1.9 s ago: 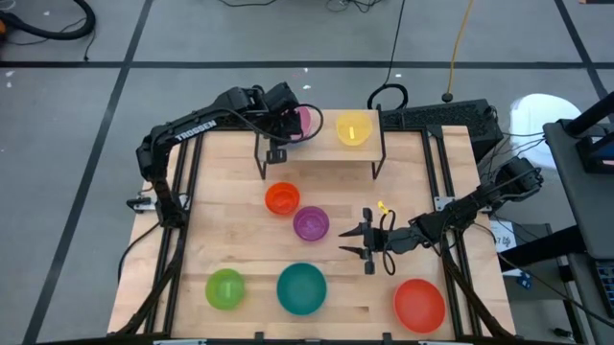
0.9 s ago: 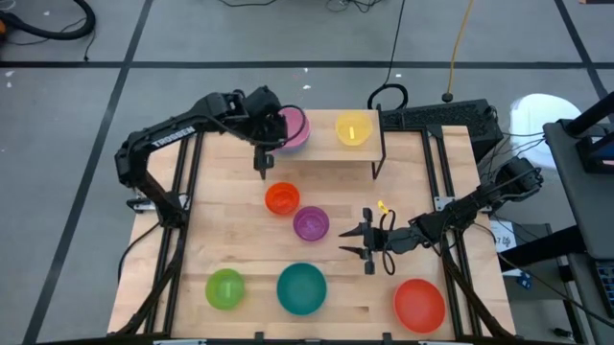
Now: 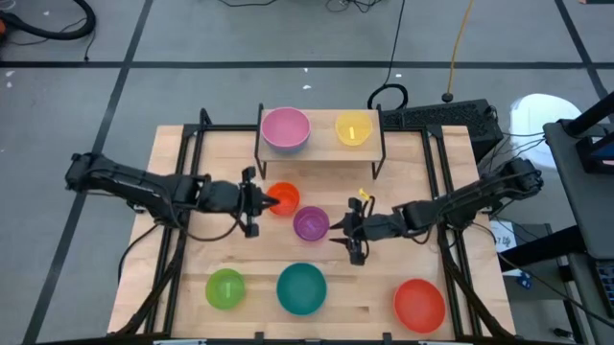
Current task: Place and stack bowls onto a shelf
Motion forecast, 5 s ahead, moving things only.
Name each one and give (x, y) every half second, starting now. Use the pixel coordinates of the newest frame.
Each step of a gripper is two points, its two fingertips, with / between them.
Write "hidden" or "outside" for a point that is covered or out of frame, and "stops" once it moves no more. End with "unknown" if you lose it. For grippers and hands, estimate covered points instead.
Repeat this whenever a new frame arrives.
purple bowl: (311, 223) (311, 223) (311, 223) (311, 223) (319, 220) (323, 206) (332, 173) (345, 133) (356, 114) (355, 118) (354, 121)
robot's left gripper: (280, 200)/(280, 201) (278, 218)/(278, 219) (275, 233)/(275, 234) stops
robot's right gripper: (329, 238)/(329, 228) (313, 243)/(312, 234) (316, 248)/(314, 239) (320, 241)/(318, 234) (321, 237)/(321, 237) (324, 226)/(324, 226) (333, 192)/(333, 192) (342, 150)/(342, 150) (350, 131)/(350, 131) (348, 135)/(348, 134) (347, 135)/(347, 135)

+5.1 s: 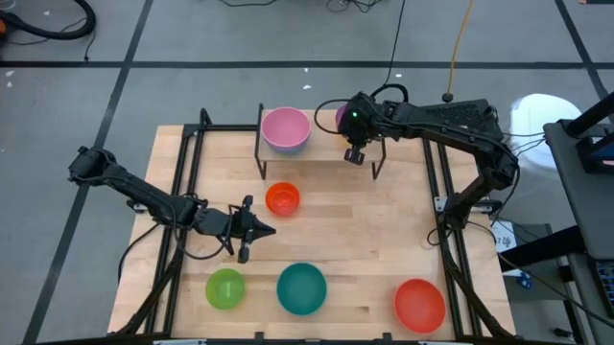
teal bowl: (301, 288) (301, 288) (301, 288) (301, 288) (301, 288) (301, 288) (301, 288) (298, 283) (296, 270) (294, 235) (292, 183)
robot's left gripper: (276, 231)/(276, 232) (276, 231)/(276, 233) (276, 231)/(275, 233) (274, 236)/(274, 237) (273, 249)/(273, 251) (283, 286)/(280, 293) (294, 309)/(284, 323) (288, 301)/(284, 308) (286, 294)/(286, 294) (286, 259)/(286, 259) (289, 207)/(289, 207)
robot's right gripper: (346, 136)/(346, 135) (348, 138)/(348, 136) (346, 138)/(348, 132) (349, 157)/(351, 150) (344, 200)/(346, 192) (336, 244)/(337, 237) (339, 252)/(339, 245) stops

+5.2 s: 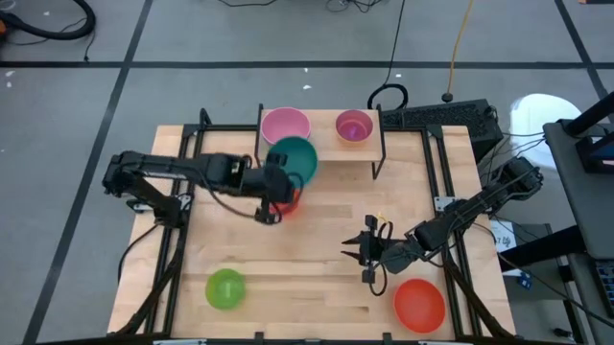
teal bowl: (292, 161) (288, 145) (283, 128) (280, 116) (281, 122) (282, 127) stops
robot's left gripper: (291, 188)/(291, 188) (285, 155)/(285, 156) (280, 135)/(280, 136) (281, 140)/(281, 141) (281, 140)/(281, 143) (283, 134)/(283, 145) (283, 139)/(283, 144) (282, 140)/(282, 144) (281, 133)/(283, 150) (283, 139)/(284, 141) (285, 139)/(285, 140)

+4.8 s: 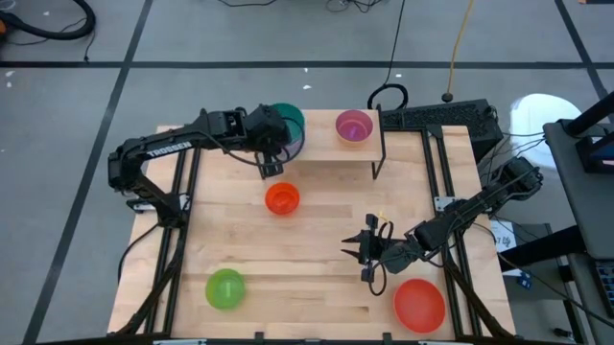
robot's left gripper: (283, 143)/(283, 144) (292, 132)/(292, 133) (299, 140)/(299, 140) (290, 136)/(290, 136) (282, 195)/(282, 195) (275, 218)/(275, 218) (268, 227)/(268, 228) stops
robot's right gripper: (341, 249)/(342, 242) (340, 249)/(341, 241) (340, 249)/(341, 242) (340, 250)/(341, 242) (335, 240)/(337, 232) (315, 219)/(316, 212) (286, 215)/(287, 208) (287, 222)/(286, 212) (293, 216)/(292, 207) (293, 217)/(292, 214) (291, 218)/(291, 218)

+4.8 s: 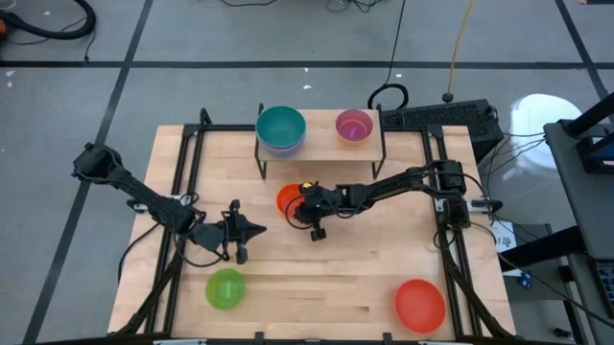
orange bowl: (294, 201) (294, 201) (311, 183) (331, 149) (344, 122) (349, 119) (353, 116) (353, 117) (354, 118) stops
robot's right gripper: (292, 217)/(292, 217) (293, 219)/(293, 219) (310, 204)/(310, 204) (326, 168)/(326, 168) (338, 133)/(338, 133) (344, 127)/(344, 127) (343, 128)/(343, 128) (344, 127)/(344, 127) (345, 129)/(345, 128) stops

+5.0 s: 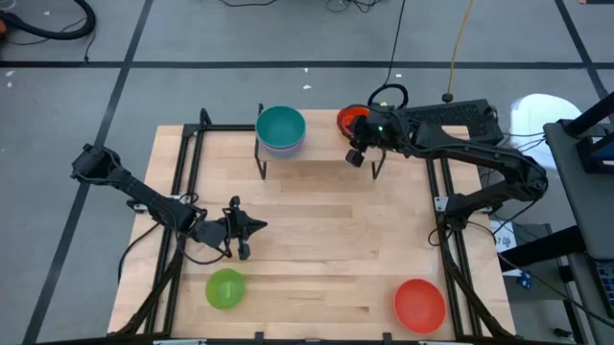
red bowl: (419, 306) (419, 306) (419, 306) (419, 306) (419, 306) (425, 315) (427, 316) (424, 316) (408, 307) (386, 287) (369, 258)
robot's right gripper: (343, 133)/(346, 127) (354, 163)/(357, 157) (368, 215)/(370, 209) (400, 257)/(401, 250) (401, 277)/(402, 267) (412, 285)/(412, 274) (424, 295)/(423, 284) (420, 292)/(420, 287) (410, 287)/(410, 287) (390, 268)/(390, 268) (374, 232)/(374, 232)

